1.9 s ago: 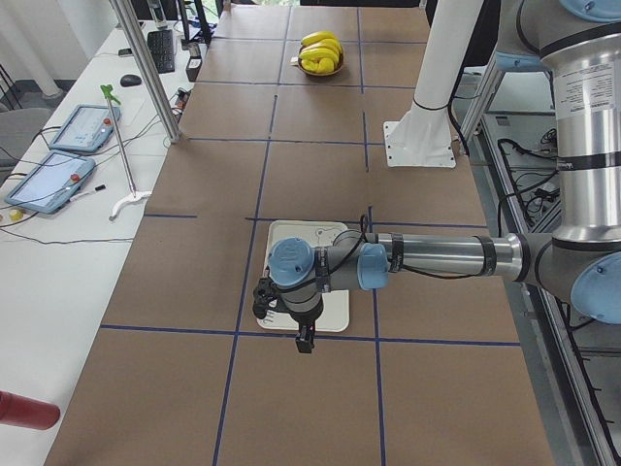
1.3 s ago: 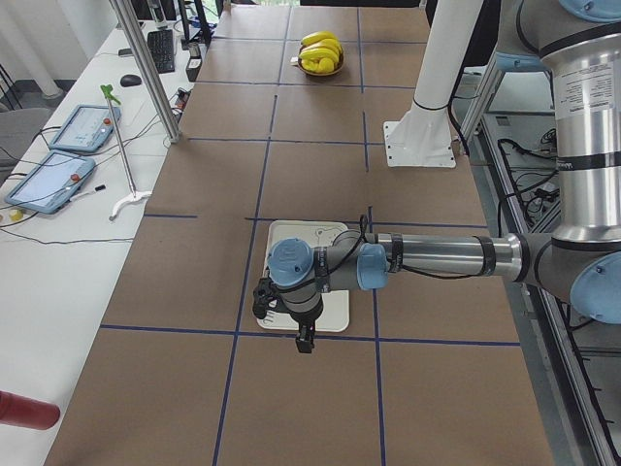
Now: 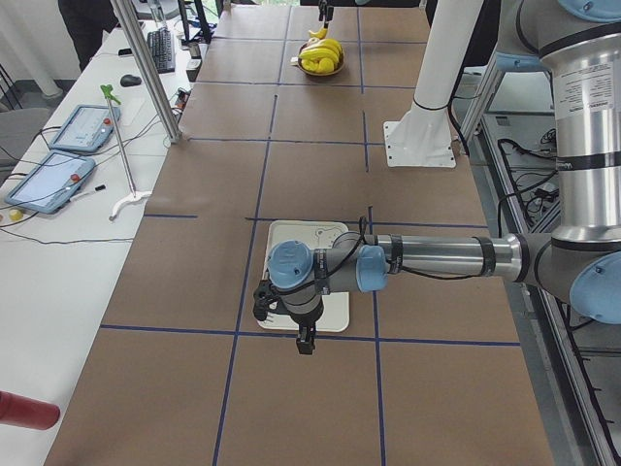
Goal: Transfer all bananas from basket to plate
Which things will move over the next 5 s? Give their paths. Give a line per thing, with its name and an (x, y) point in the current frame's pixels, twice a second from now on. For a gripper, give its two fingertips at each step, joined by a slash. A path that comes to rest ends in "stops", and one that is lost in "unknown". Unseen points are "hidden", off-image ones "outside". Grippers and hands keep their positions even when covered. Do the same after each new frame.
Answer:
robot's right gripper: (325, 29)/(320, 23) (325, 30)/(321, 23) (325, 29)/(323, 21) (319, 26)/(324, 20) (314, 27)/(325, 23) (313, 29)/(324, 25) (314, 34)/(325, 30) (313, 38)/(324, 34) (309, 43)/(318, 41) (310, 44)/(314, 42) (313, 37)/(317, 35)

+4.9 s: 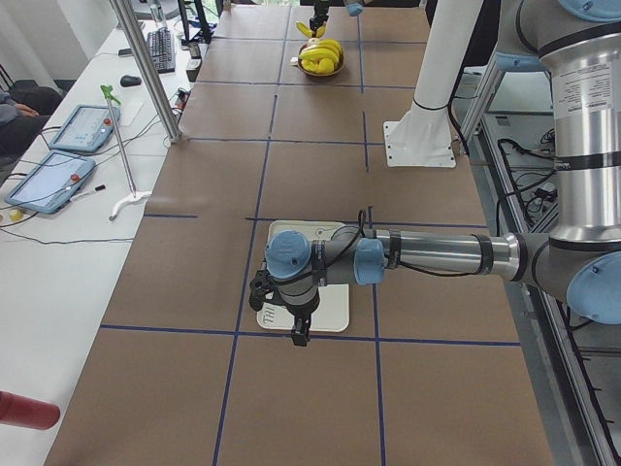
yellow banana: (310, 31) (301, 29) (292, 26) (283, 28) (279, 45) (283, 67) (288, 81) hidden hidden hidden hidden
robot's left gripper: (306, 339)/(312, 304) (302, 332)/(310, 298) (264, 302)/(279, 272) (255, 261)/(274, 234) (259, 198)/(270, 172) (273, 144)/(278, 118) (269, 117)/(273, 92) (272, 106)/(275, 82) (281, 107)/(285, 84) (285, 107)/(289, 89) (287, 103)/(288, 94)
robot's right gripper: (313, 39)/(317, 38) (309, 25)/(311, 24) (299, 24)/(299, 24) (291, 35)/(291, 35) (288, 51)/(287, 51) (288, 70)/(288, 71) (300, 96)/(299, 96) (309, 105)/(308, 106) stops

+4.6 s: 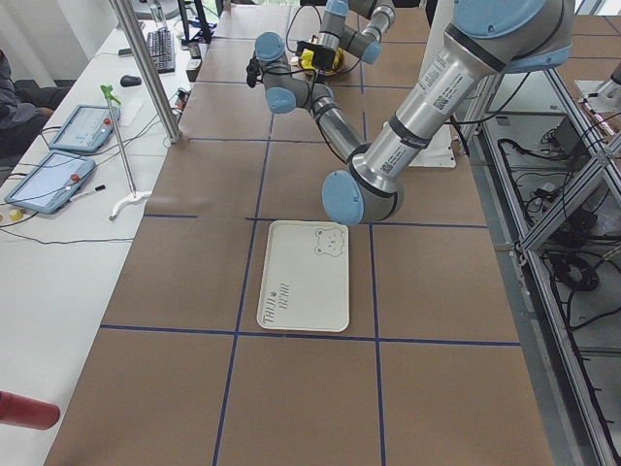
yellow banana: hidden hidden hidden hidden hidden hidden (270, 158) (275, 186) (284, 232) (293, 275) (299, 288)
robot's left gripper: (286, 106)/(289, 90) (287, 103)/(289, 94) (287, 103)/(289, 94) (288, 107)/(289, 98) (288, 120)/(289, 112) (281, 127)/(282, 118) (265, 150)/(265, 141) (261, 190)/(261, 180) (267, 242)/(269, 232) (275, 281)/(279, 272) (283, 310)/(287, 301)
robot's right gripper: (310, 105)/(309, 106) (310, 105)/(309, 106) (311, 101)/(309, 103) (310, 98)/(308, 101) (306, 94)/(304, 97) (302, 92)/(301, 94) (302, 83)/(303, 81) (294, 66)/(297, 61) (296, 51)/(296, 43) (300, 34)/(297, 25) (303, 24)/(297, 15)

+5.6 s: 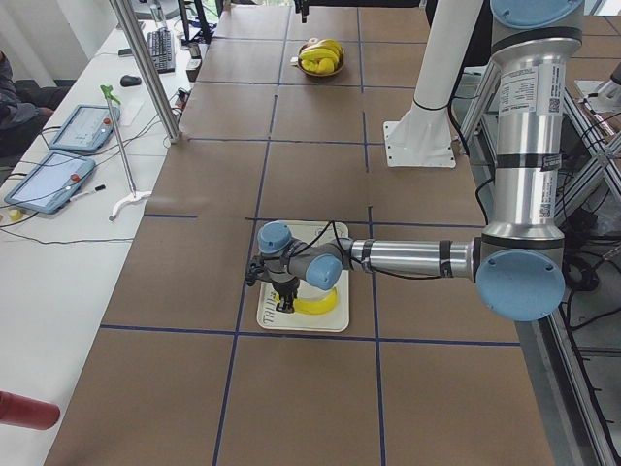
robot's left gripper: (291, 311)/(294, 302) (280, 306)/(288, 285) (265, 274)/(277, 250) (262, 258)/(272, 234) stops
robot's right gripper: (304, 24)/(298, 15) (303, 24)/(298, 15) (304, 24)/(300, 15) (312, 33)/(310, 24) (321, 54)/(319, 43) (329, 58)/(326, 47) (330, 59)/(328, 49) (330, 61)/(328, 51) (329, 60)/(328, 55) (329, 57)/(327, 52) (325, 50)/(324, 47)

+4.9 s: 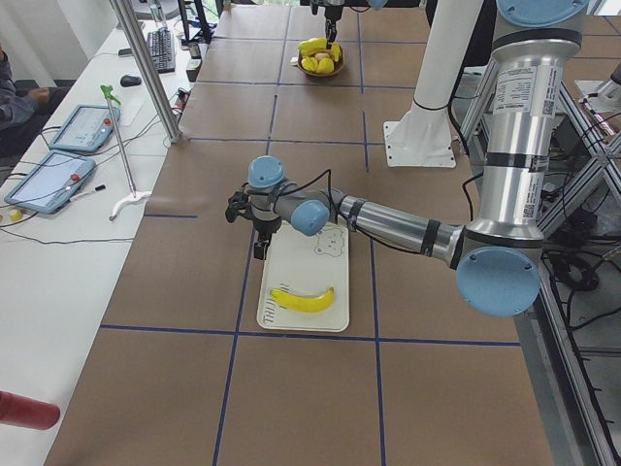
strongly curved yellow banana: (319, 46) (315, 61) (312, 76) (308, 91) (308, 98) (308, 105) (308, 109) (308, 110) (308, 110) (308, 111) (299, 128)
robot's left gripper: (263, 258)/(273, 233) (265, 244)/(272, 219) (267, 207)/(269, 181) (282, 153)/(281, 127) (287, 124)/(288, 99) (295, 115)/(295, 91) (300, 114)/(299, 92) (300, 109)/(299, 100) (299, 109)/(299, 101) (299, 111)/(298, 102) (293, 127)/(293, 119)
robot's right gripper: (327, 50)/(326, 46) (313, 64)/(313, 61) (310, 79)/(310, 78) (313, 95)/(312, 95) (316, 107)/(315, 108) stops

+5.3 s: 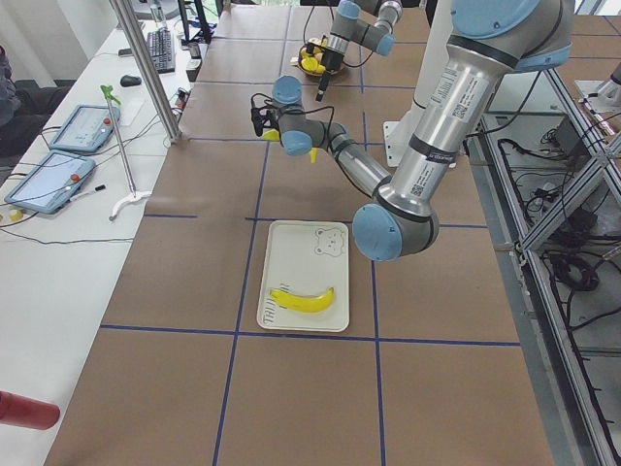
strongly curved yellow banana: (293, 140) (297, 186) (301, 232) (304, 269) (303, 274) stops
robot's left gripper: (283, 143)/(281, 135) (275, 186)/(271, 178) (289, 246)/(285, 238) (292, 276)/(288, 268) (290, 282)/(286, 268) (282, 277)/(278, 252) (276, 241)/(275, 216) (280, 231)/(280, 207) stops
robot's right gripper: (317, 101)/(317, 100) (313, 90)/(316, 84) (306, 83)/(310, 75) (305, 83)/(310, 75) (305, 83)/(309, 76) (303, 76)/(307, 68) (309, 63)/(309, 51) (320, 54)/(317, 43) (325, 52)/(322, 41) stops

